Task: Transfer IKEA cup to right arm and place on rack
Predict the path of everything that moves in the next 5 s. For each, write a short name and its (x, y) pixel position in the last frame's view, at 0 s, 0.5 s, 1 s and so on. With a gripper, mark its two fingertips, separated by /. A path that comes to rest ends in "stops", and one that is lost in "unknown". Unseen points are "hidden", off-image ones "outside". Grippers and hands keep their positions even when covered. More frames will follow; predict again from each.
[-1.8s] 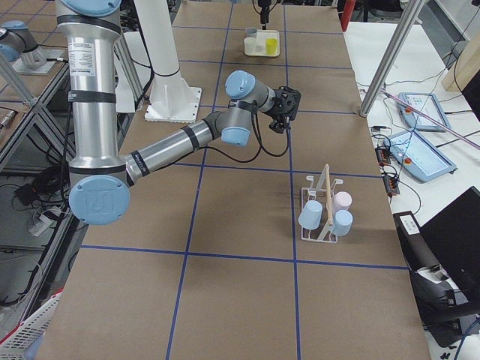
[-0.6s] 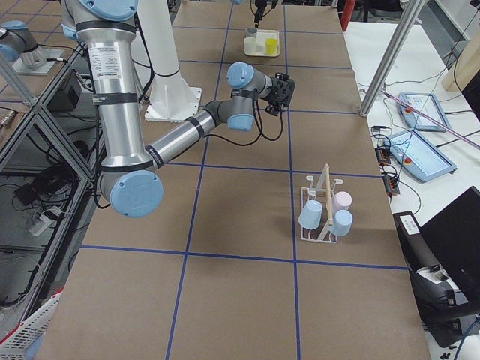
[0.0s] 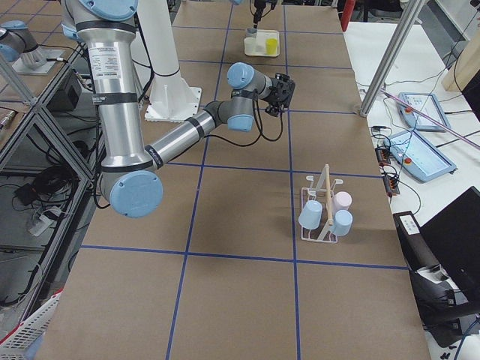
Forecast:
grey cup: (251, 35) (251, 35) (251, 35) (252, 35) (256, 32) (269, 22) (282, 12) (290, 16) (295, 32) (299, 47) (292, 48)
robot's left gripper: (259, 21)/(255, 27) (259, 21)/(255, 28) (257, 23)/(253, 30) (255, 27)/(252, 31) (254, 29)/(254, 29) (257, 18)/(257, 18) (276, 2)/(276, 2) (293, 4)/(293, 4) (297, 25)/(298, 25) (293, 45)/(293, 45) (286, 48)/(286, 48)
robot's right gripper: (290, 89)/(283, 110) (290, 89)/(283, 111) (290, 90)/(283, 111) (290, 90)/(283, 111) (290, 90)/(283, 112) (290, 89)/(283, 111) (290, 89)/(283, 111) (290, 89)/(283, 111) (291, 84)/(284, 105) (290, 75)/(283, 97) (288, 70)/(278, 91)

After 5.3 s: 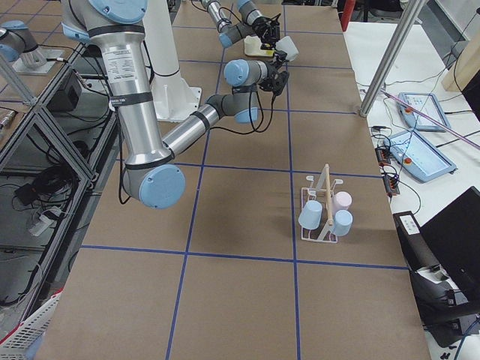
grey cup: (287, 49) (287, 49) (287, 50) (285, 52) (283, 54) (281, 57) (280, 59) (279, 59) (278, 59) (280, 61) (284, 64)
robot's left gripper: (280, 51)/(281, 50) (278, 49)/(278, 49) (278, 51)/(278, 51) (274, 55)/(275, 54) (271, 57)/(272, 56) (268, 58)/(269, 58) (268, 58)/(269, 57) (268, 58)/(268, 58) (267, 59)/(267, 59) (267, 59)/(267, 59) (262, 65)/(270, 52)
robot's right gripper: (287, 61)/(278, 82) (286, 50)/(277, 69) (287, 47)/(278, 67) (288, 48)/(279, 67) (288, 49)/(279, 68) (288, 49)/(279, 68) (288, 49)/(279, 68) (288, 49)/(279, 68) stops

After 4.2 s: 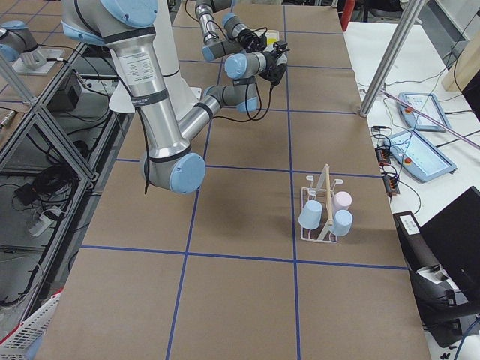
grey cup: (278, 59) (282, 62) (285, 65) (288, 68) (300, 90) (312, 114) (323, 137) (321, 152) (319, 167) (317, 181) (316, 182)
robot's left gripper: (267, 59)/(267, 59) (266, 61)/(268, 57) (260, 66)/(270, 48) (260, 66)/(270, 48) (265, 67)/(272, 50) (268, 74)/(272, 62) (273, 74)/(276, 67) (276, 64)/(279, 62) (279, 51)/(281, 54) (279, 45)/(281, 49) (278, 45)/(281, 49)
robot's right gripper: (288, 50)/(279, 69) (287, 53)/(281, 66) (288, 52)/(282, 66) (296, 59)/(291, 74) (310, 80)/(307, 96) (325, 110)/(322, 126) (333, 134)/(330, 148) (335, 150)/(331, 163) (333, 167)/(328, 179) (330, 174)/(326, 185) (329, 179)/(325, 190)

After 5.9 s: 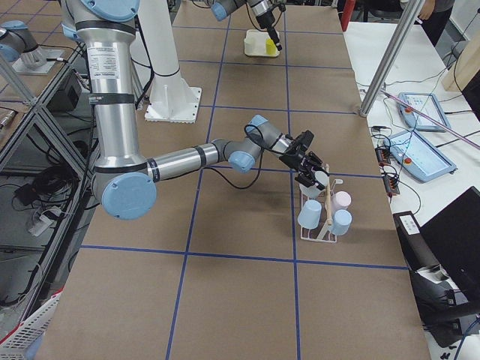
grey cup: (314, 184) (314, 186) (314, 188) (314, 189) (314, 191) (313, 193) (310, 197) stops
robot's left gripper: (278, 45)/(281, 49) (278, 46)/(280, 50) (278, 46)/(280, 50) (278, 46)/(280, 50) (278, 46)/(280, 50) (278, 46)/(280, 50) (278, 46)/(280, 50) (278, 46)/(280, 50) (279, 39)/(281, 44) (281, 24)/(281, 31) (274, 19)/(272, 26)
robot's right gripper: (328, 177)/(324, 188) (327, 180)/(323, 191) (327, 181)/(323, 192) (328, 184)/(324, 195) (329, 184)/(324, 195) (328, 187)/(324, 197) (328, 185)/(322, 200) (330, 180)/(325, 196) (329, 166)/(325, 183) (320, 146)/(318, 165) (309, 118)/(304, 140)

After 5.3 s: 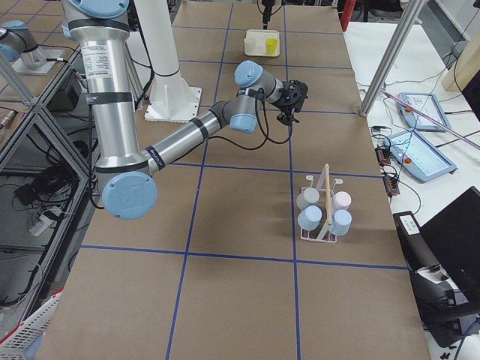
robot's left gripper: (269, 21)/(266, 28) (263, 23)/(261, 31) (261, 25)/(258, 33) (256, 27)/(253, 34) (251, 28)/(250, 33) (255, 32)/(254, 37) (254, 35)/(254, 40) (253, 36)/(252, 41) (251, 39)/(250, 43) (249, 39)/(249, 40) (247, 28)/(247, 28)
robot's right gripper: (306, 100)/(298, 122) (305, 89)/(295, 110) stops

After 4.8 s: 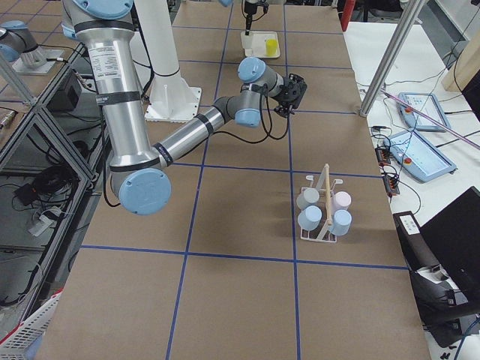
white cup: (247, 40) (261, 36) (274, 31) (283, 49) (280, 48) (276, 46) (278, 44) (281, 43) (282, 43) (280, 47) (278, 51)
robot's left gripper: (247, 34)/(247, 34) (253, 24)/(253, 24) (271, 27)/(271, 27) (278, 48)/(278, 47) (275, 53)/(275, 53) (273, 52)/(273, 51) (274, 47)/(274, 47) (277, 45)/(277, 45) (276, 47)/(276, 47) (273, 50)/(273, 50) (270, 53)/(270, 53)
robot's right gripper: (303, 91)/(293, 112) (302, 90)/(293, 111) (302, 89)/(293, 110) (302, 85)/(293, 106) (300, 77)/(291, 99) (297, 59)/(287, 80) (288, 46)/(278, 66) stops

